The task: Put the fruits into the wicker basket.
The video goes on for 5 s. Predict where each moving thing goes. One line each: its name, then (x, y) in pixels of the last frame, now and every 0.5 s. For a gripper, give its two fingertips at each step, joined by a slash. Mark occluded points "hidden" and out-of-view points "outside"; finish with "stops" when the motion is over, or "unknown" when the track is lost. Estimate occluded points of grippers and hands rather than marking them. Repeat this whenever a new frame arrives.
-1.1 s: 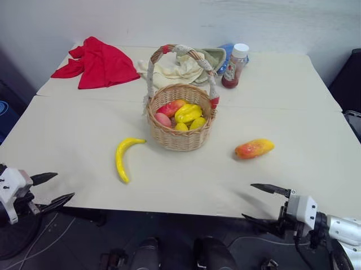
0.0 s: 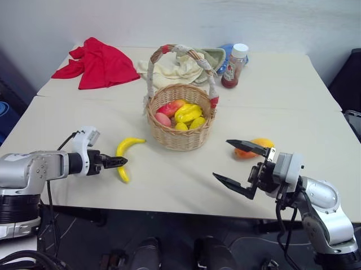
yellow banana: (122, 155) (119, 144) (162, 100) (177, 103) (170, 105) (167, 105) (166, 105) (165, 105) (162, 105) stops
red-orange mango: (254, 148) (254, 148) (257, 148) (253, 147) (249, 146) (244, 145) (241, 145) (192, 117) (164, 107) (166, 116) (169, 117)
wicker fruit basket: (181, 108) (181, 108) (184, 107) (179, 107) (175, 107) (172, 107) (171, 107) (170, 107) (167, 107) stops
left gripper: (125, 159)/(128, 161) (120, 143)/(122, 145) (164, 98)/(166, 102) (161, 78)/(173, 87) (127, 128)/(132, 151) (125, 146)/(130, 174) (133, 144)/(139, 172) (111, 129)/(125, 152) (95, 119)/(113, 138) (94, 122)/(112, 141) (97, 122)/(114, 141)
right gripper: (226, 141)/(212, 173) (234, 144)/(220, 174) (241, 145)/(225, 173) (249, 147)/(230, 172) (287, 162)/(267, 184) (278, 155)/(264, 175) (248, 141)/(243, 156) (199, 116)/(191, 131) (170, 104)/(156, 123) (203, 105)/(190, 125) (204, 96)/(194, 116)

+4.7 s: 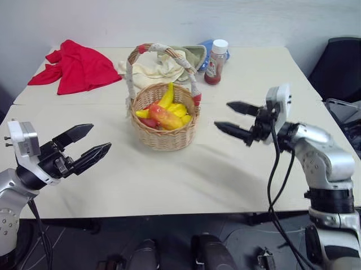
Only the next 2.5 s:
yellow banana: (160, 105) (162, 104) (168, 106) (252, 79) (275, 92) (292, 102)
red-orange mango: (166, 117) (170, 116) (174, 123) (244, 98) (267, 106) (284, 113)
wicker fruit basket: (164, 107) (168, 107) (173, 111) (255, 84) (274, 96) (288, 104)
left gripper: (94, 125)/(112, 143) (99, 120)/(116, 139) (108, 119)/(124, 136) (132, 114)/(143, 130) (131, 124)/(142, 143) (127, 136)/(138, 157)
right gripper: (226, 103)/(214, 123) (189, 92)/(180, 111) (199, 102)/(196, 107) (288, 86)/(281, 88) (317, 103)/(298, 112) (339, 127)/(310, 145)

